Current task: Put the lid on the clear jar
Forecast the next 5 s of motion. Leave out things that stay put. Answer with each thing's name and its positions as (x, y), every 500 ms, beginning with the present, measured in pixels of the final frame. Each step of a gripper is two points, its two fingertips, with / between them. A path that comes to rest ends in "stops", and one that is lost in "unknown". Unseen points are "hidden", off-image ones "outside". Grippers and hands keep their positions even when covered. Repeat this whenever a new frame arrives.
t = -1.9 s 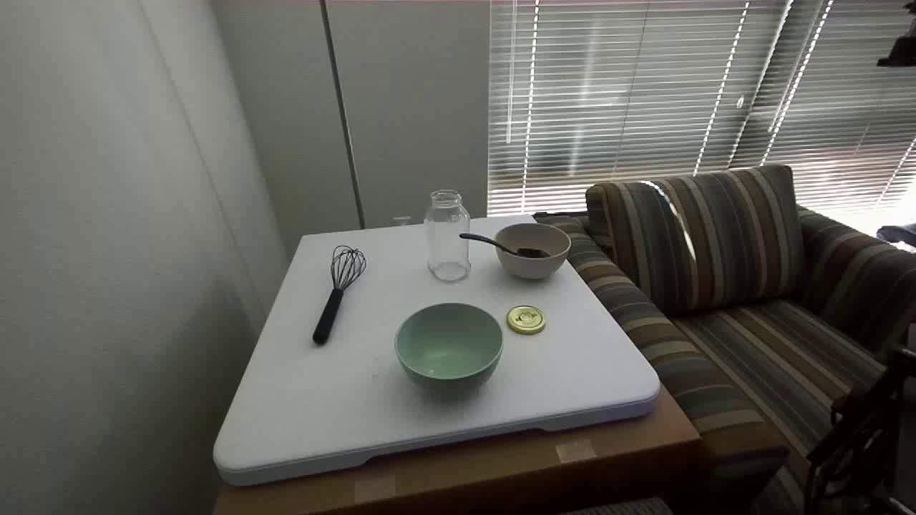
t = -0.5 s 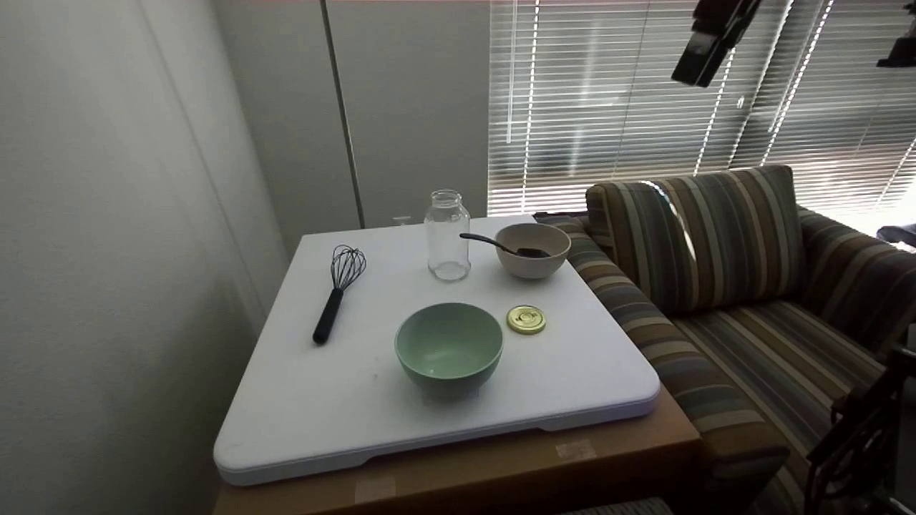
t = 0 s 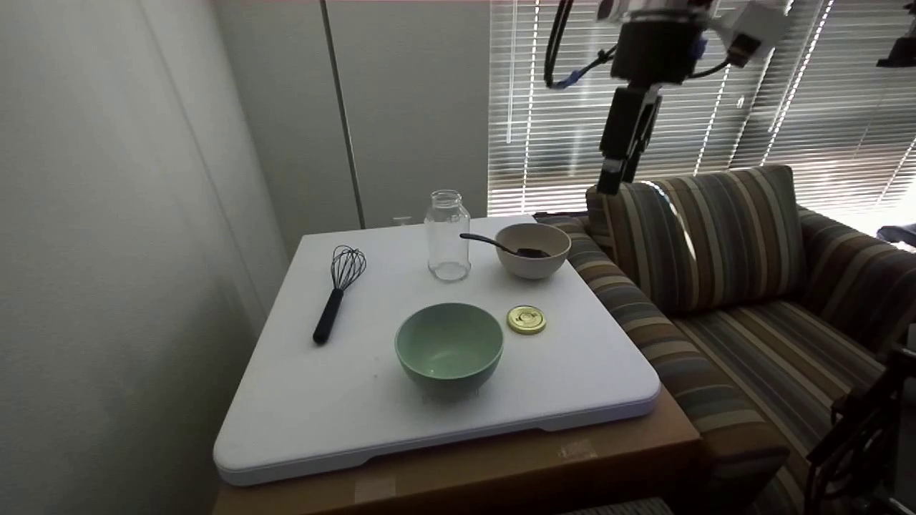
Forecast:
gripper: (620, 178)/(606, 190) (592, 200)/(573, 216) (562, 252)/(531, 267) (547, 293)/(515, 309) (534, 302)/(501, 318) (541, 299)/(508, 323) (541, 314)/(506, 338) (541, 316)/(505, 338) (541, 313)/(505, 334) (546, 303)/(510, 320) (542, 305)/(516, 317)

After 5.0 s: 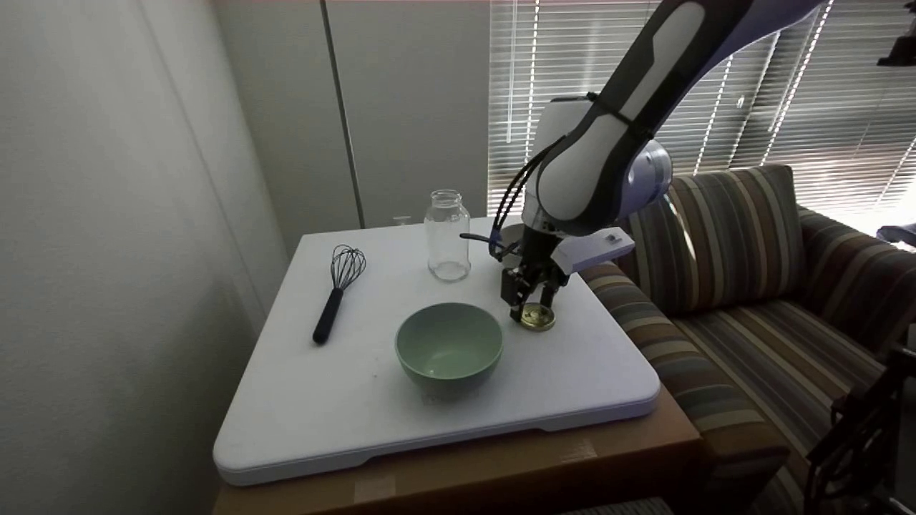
gold jar lid: (535, 316) (538, 332) (542, 251) (525, 176) (485, 132) (446, 138) (438, 166) (441, 175) (444, 184) (447, 191) (446, 195)
gripper: (542, 305)/(516, 317) (542, 319)/(517, 333) (543, 251)/(523, 271) (530, 153)/(506, 167) (489, 121)/(461, 128) (451, 127)/(422, 133) (447, 159)/(419, 163) (450, 171)/(419, 171) (457, 180)/(425, 181) (462, 188)/(431, 189) (458, 190)/(427, 191)

